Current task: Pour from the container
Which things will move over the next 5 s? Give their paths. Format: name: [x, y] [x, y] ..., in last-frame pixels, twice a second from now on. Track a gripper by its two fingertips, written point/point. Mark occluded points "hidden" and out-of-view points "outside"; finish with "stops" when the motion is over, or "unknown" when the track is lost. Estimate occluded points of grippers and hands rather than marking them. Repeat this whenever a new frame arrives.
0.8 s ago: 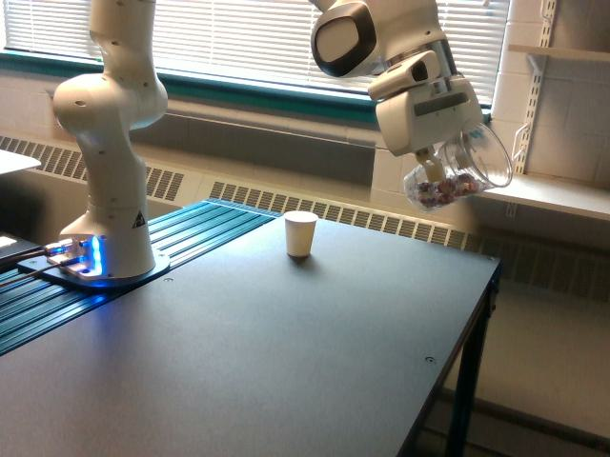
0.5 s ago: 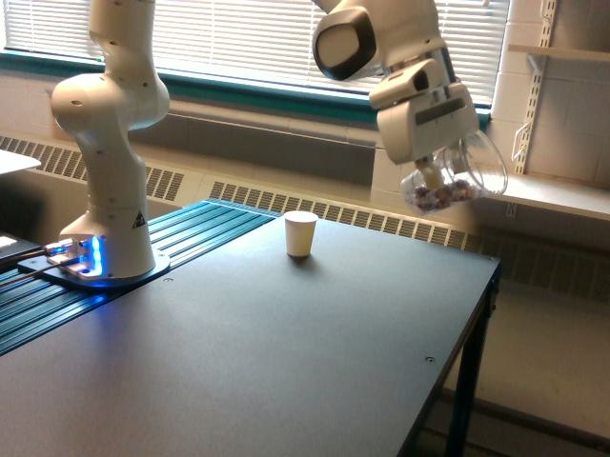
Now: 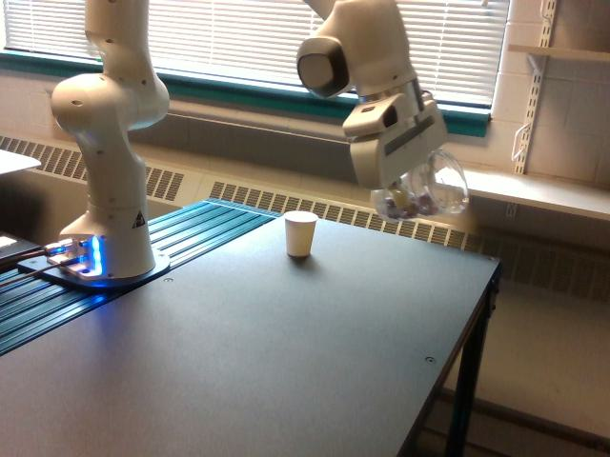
clear plastic cup: [421, 186] [396, 174] [372, 162] [347, 153] [325, 159] [302, 165] [286, 172] [278, 178] [270, 183] stops
colorful wrapped candies: [411, 205] [387, 189] [364, 174] [340, 163] [317, 169] [293, 175] [276, 181] [267, 185] stops
gripper: [415, 194]/[418, 192] [400, 166]/[401, 164] [376, 159]/[376, 157] [350, 155]/[350, 153] [325, 156]/[323, 154] [301, 166]/[300, 164] [290, 175]/[289, 173] [284, 181]/[283, 179] [272, 187]/[271, 184] stops

